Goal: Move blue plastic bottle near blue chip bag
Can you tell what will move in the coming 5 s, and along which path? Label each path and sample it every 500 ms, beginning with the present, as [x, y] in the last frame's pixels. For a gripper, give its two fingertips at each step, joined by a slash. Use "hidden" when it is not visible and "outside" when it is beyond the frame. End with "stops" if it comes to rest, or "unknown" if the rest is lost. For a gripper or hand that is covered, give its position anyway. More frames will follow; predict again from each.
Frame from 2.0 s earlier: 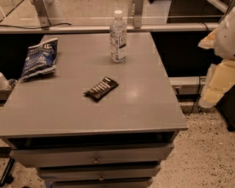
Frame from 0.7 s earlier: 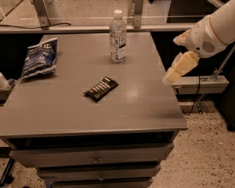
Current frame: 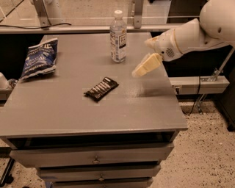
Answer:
clear plastic water bottle: [118, 38] [118, 38] [118, 38] [118, 38] [118, 38] [118, 37] [118, 35] [117, 33] [107, 29] [93, 27] [80, 30]
robot gripper with yellow fingers: [134, 75]/[145, 43] [134, 75]/[146, 43] [129, 71]/[141, 40] [122, 65]/[135, 35] [117, 57]/[131, 28] [112, 49]/[123, 29] [109, 41]/[115, 31] [108, 39]/[113, 31] [99, 36]/[103, 27] [86, 36]/[90, 24] [74, 40]/[78, 26]

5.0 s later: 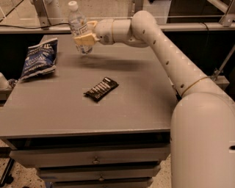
clear plastic water bottle: [80, 30] [67, 33] [56, 33] [52, 38] [50, 42] [50, 43] [47, 44] [47, 44] [46, 45] [50, 48] [50, 49]
blue chip bag: [40, 59] [40, 59] [40, 59] [37, 60] [34, 61] [34, 61] [32, 62] stops
robot gripper with yellow fingers: [74, 40]/[78, 26] [61, 42]/[65, 29] [48, 43]/[53, 31] [44, 47]/[49, 35] [43, 51]/[48, 39] [43, 52]/[48, 39] [42, 54]/[45, 40] [41, 54]/[44, 40] [40, 55]/[43, 40] [46, 63]/[48, 36] [64, 61]/[68, 31]

